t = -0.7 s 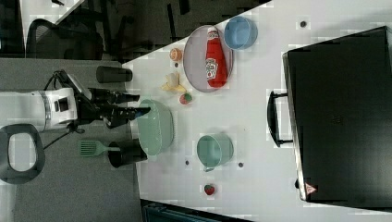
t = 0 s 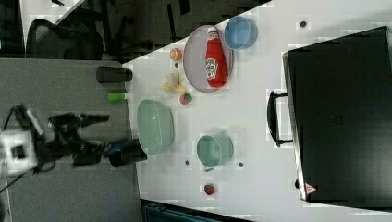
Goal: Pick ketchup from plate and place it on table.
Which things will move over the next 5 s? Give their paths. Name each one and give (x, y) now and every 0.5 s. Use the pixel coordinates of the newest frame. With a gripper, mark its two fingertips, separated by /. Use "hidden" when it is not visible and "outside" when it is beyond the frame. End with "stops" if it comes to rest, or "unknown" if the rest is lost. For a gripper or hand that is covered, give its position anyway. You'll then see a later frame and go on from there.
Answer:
red ketchup bottle: (216, 60) (216, 60) (216, 60) (216, 60) (216, 60) (214, 58) (212, 57) (207, 57) (173, 64) (139, 70) (172, 100)
robot gripper: (118, 148)/(109, 118) (173, 120)/(159, 103) (201, 102)/(190, 95) (215, 87)/(208, 84) (223, 71)/(217, 68) (228, 67)/(222, 65) (227, 64)/(221, 62) (220, 63)/(215, 61) (189, 73)/(183, 71) (157, 82)/(151, 81) (188, 112)/(182, 110)

